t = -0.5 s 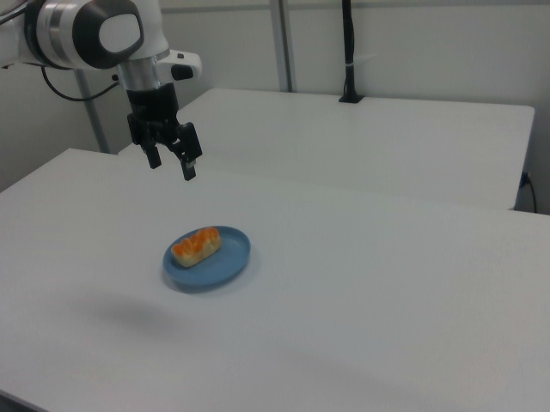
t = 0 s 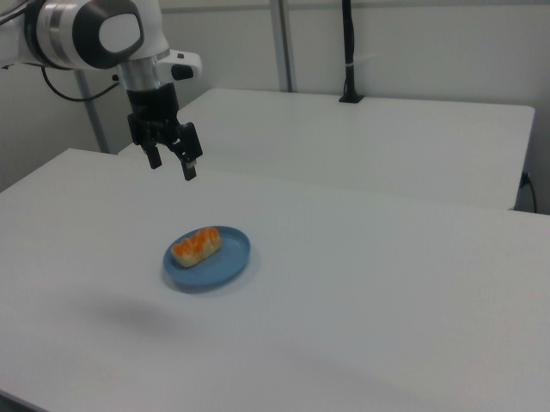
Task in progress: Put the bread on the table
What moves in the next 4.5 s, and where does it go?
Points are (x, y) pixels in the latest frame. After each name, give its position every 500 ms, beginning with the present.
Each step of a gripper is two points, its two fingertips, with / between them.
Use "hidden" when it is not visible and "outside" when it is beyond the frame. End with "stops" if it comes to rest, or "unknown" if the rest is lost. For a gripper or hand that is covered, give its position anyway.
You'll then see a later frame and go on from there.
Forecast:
orange-topped bread roll: (196, 246) (196, 246) (196, 246) (195, 245) (192, 235) (188, 224) (175, 224) (153, 234) (133, 242) (133, 242)
gripper: (192, 178)/(160, 168) (192, 179)/(161, 169) (209, 198)/(179, 188) (216, 235)/(190, 224) (209, 250)/(191, 240) (208, 242)/(204, 239) (159, 217)/(153, 215) (130, 237)/(118, 233) (147, 219)/(123, 213) (192, 176)/(165, 171)

